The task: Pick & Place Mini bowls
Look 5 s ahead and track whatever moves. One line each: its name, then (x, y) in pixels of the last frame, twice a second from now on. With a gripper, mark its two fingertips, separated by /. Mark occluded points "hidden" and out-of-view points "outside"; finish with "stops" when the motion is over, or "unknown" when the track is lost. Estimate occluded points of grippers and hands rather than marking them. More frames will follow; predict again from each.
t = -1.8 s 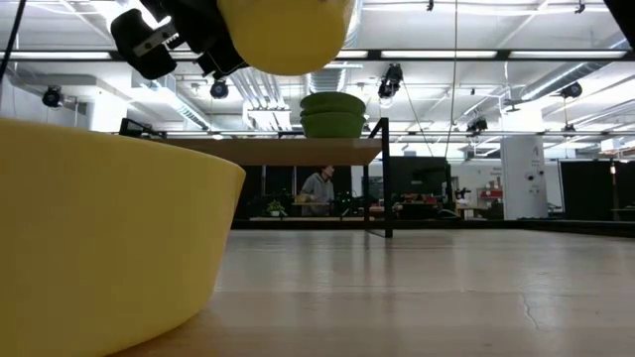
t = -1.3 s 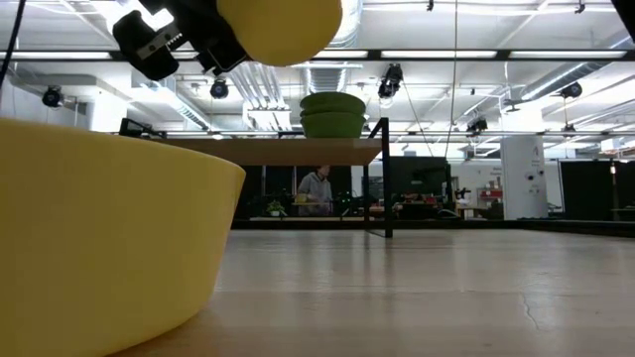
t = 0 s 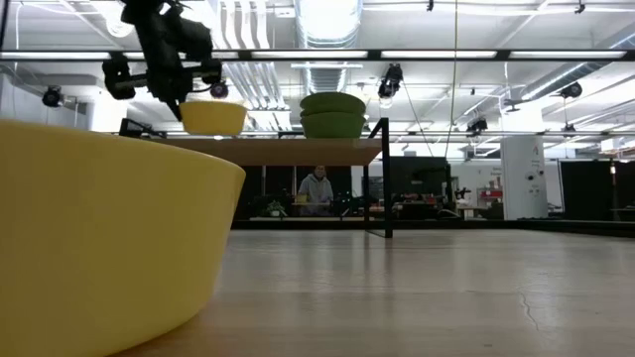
yellow mini bowl: (213, 118) (233, 124) stops
yellow mini bowl: hidden hidden hidden hidden hidden hidden hidden hidden hidden (133, 156) (175, 85)
robot's left gripper: (186, 115)/(186, 115) (206, 120)/(207, 120) (201, 119)/(214, 115) (183, 72)/(196, 66) (176, 19)/(184, 6) (164, 35)/(169, 22) (160, 47)/(157, 29) (137, 148)/(132, 140) (122, 209)/(118, 207) (125, 210)/(125, 210) (179, 84)/(179, 84)
robot's right gripper: outside outside outside outside outside/(303, 29) (291, 9)/(322, 79) (330, 59)/(364, 122) (338, 59)/(368, 122) (339, 58)/(368, 122) (335, 53)/(367, 119) (334, 50)/(366, 117)

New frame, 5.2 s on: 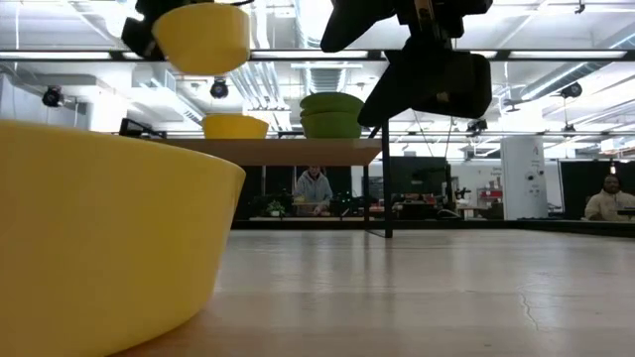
yellow mini bowl: (202, 39) (227, 83) (236, 114) (235, 123) (235, 123) (235, 123) (235, 123) hidden (235, 123) stops
yellow mini bowl: (74, 238) (74, 238) (74, 238) (74, 238) (74, 238) (74, 238) (74, 238) (116, 152) (220, 12) (279, 4) (295, 19)
robot's left gripper: (195, 61)/(195, 61) (217, 88)/(217, 88) (218, 118)/(218, 118) (212, 117)/(220, 114) (214, 68)/(222, 61) (198, 6)/outside outside outside outside outside (230, 13)/outside
robot's right gripper: (335, 50)/(365, 117) (335, 51)/(362, 117) (333, 53)/(361, 118) (330, 53)/(361, 118) (295, 16)/(340, 91) outside/(286, 67) (208, 162)/(290, 196) (264, 239)/(284, 245) (293, 64)/(293, 64) (324, 14)/(325, 14) (333, 49)/(333, 49)

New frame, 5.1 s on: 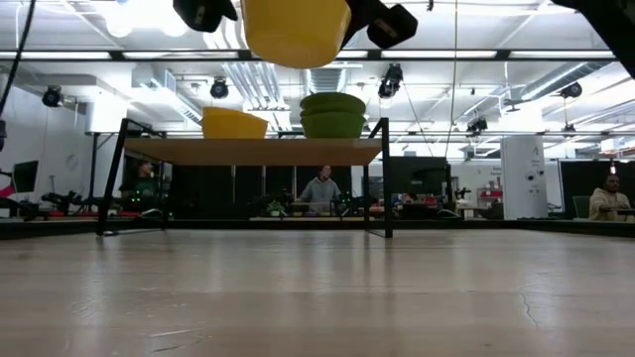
yellow mini bowl: (296, 24) (283, 23) (273, 20) (264, 17) (257, 14) (262, 10) (248, 10) (230, 27) (233, 39) (237, 44) (237, 52)
robot's left gripper: (234, 16)/outside (248, 37)/(254, 20) (243, 44)/(243, 43) (240, 42)/(240, 42) (240, 40)/(240, 40) (244, 36)/(244, 36) (222, 31)/(222, 31) (211, 52)/(211, 52) (209, 54)/(209, 54) (206, 60)/(206, 60) (217, 61)/(217, 61)
robot's right gripper: (333, 53)/(333, 53) (318, 52)/(318, 52) (309, 52)/(310, 52) (292, 33)/(309, 51) (277, 21)/(294, 42) (269, 19)/(286, 38) (270, 22)/(287, 39) (249, 10)/(267, 31) (248, 11)/(262, 29) (248, 17)/(260, 33) (259, 3)/(267, 23)

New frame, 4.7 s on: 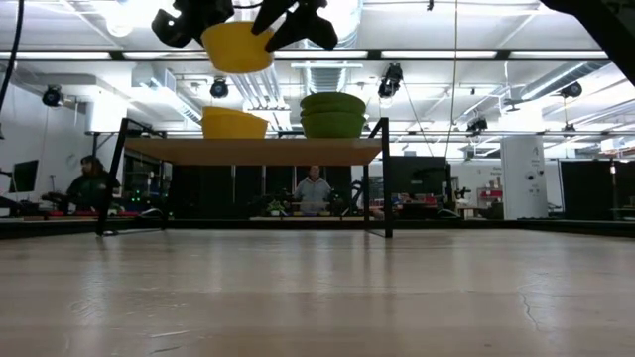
yellow mini bowl: (238, 47) (236, 56) (241, 77) (246, 69) hidden hidden hidden (216, 14) (225, 49) (235, 97) (237, 118)
robot's left gripper: (216, 60)/(216, 60) (212, 70)/(212, 70) (219, 86)/(219, 86) (223, 81)/(223, 81) (238, 28)/(238, 28) outside outside outside (207, 63)/(207, 63) (224, 91)/(224, 91) (220, 114)/(220, 114)
robot's right gripper: (254, 18)/(265, 34) outside/(268, 7) outside/(266, 13) outside/(262, 9) outside outside outside outside outside outside outside

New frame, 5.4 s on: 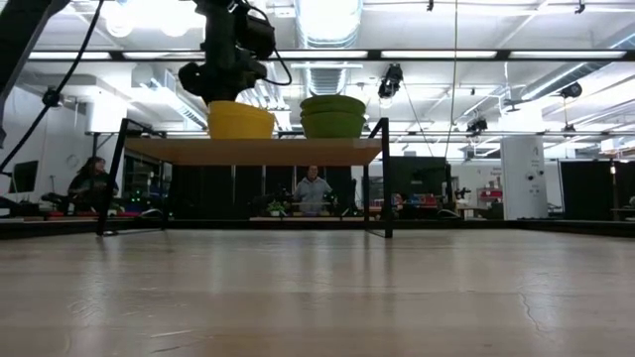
robot's left gripper: (218, 119)/(225, 118) (206, 78)/(214, 74) (218, 6)/(218, 6) outside outside outside (132, 36)/(132, 36) (135, 73)/(135, 73) stops
robot's right gripper: outside outside outside outside outside outside (425, 43)/(425, 43) (443, 101)/(443, 101) (458, 135)/(458, 135) (458, 135)/(458, 135) (492, 143)/(492, 143)

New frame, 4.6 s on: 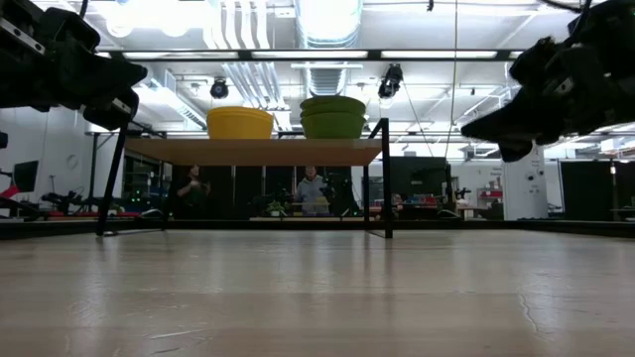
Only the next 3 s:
robot's right gripper: (460, 133)/(460, 133) (495, 141)/(495, 141) (495, 114)/(495, 114) stops

